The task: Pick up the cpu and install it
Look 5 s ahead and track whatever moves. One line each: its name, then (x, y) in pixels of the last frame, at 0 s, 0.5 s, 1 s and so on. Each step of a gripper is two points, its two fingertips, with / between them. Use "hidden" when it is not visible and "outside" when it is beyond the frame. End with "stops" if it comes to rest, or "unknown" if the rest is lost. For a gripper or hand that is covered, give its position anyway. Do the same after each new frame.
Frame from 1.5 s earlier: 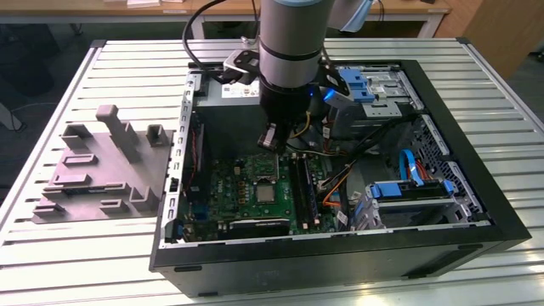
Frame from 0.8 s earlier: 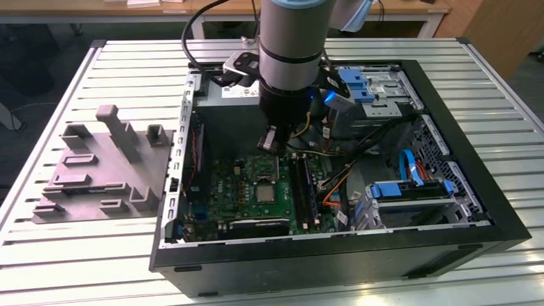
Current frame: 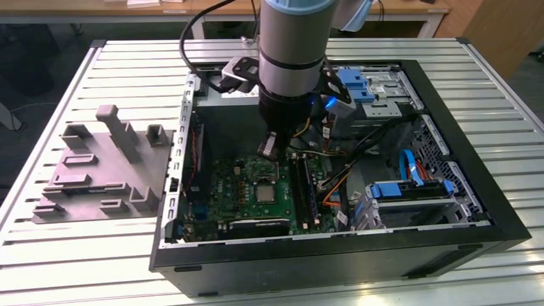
metal CPU socket cover: (265, 170) (265, 179) (265, 188) (265, 195) stops

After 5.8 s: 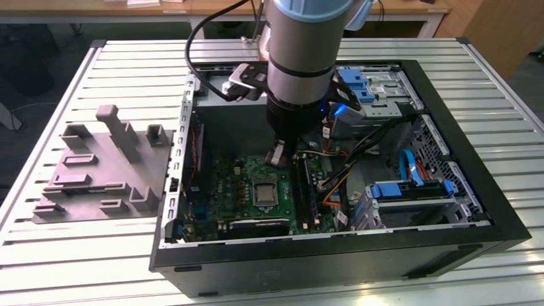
gripper: (287, 169)/(287, 169) (290, 166)/(289, 166) (291, 161)/(291, 162) (291, 157)/(291, 158) (292, 154)/(292, 155) (291, 152)/(291, 152) (289, 151)/(289, 151) (286, 151)/(285, 152) (285, 153)/(285, 153) (285, 156)/(285, 156) (285, 160)/(285, 160)

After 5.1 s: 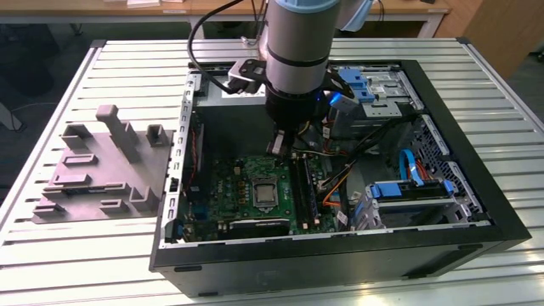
gripper: (285, 160)/(285, 161) (285, 161)/(285, 161) (285, 162)/(285, 162) (285, 163)/(285, 163) (285, 167)/(285, 167) (285, 169)/(285, 170) (285, 170)/(285, 171) (285, 172)/(285, 172) stops

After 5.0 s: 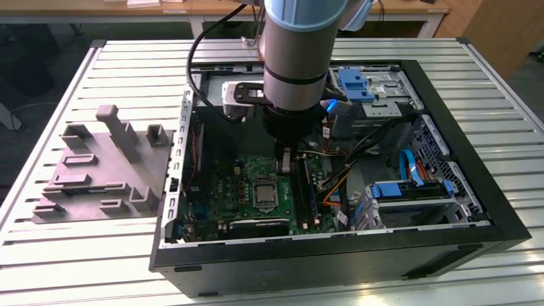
thin metal socket lever: (278, 177) (278, 179) (278, 180) (278, 182) (278, 184) (278, 185) (279, 187) (279, 188) (279, 190) stops
gripper: (284, 175)/(284, 175) (284, 177)/(284, 177) (284, 180)/(284, 180) (284, 183)/(284, 183) (284, 186)/(284, 186) (284, 188)/(284, 189) (285, 191)/(285, 191) (285, 193)/(285, 193) (285, 195)/(285, 195) stops

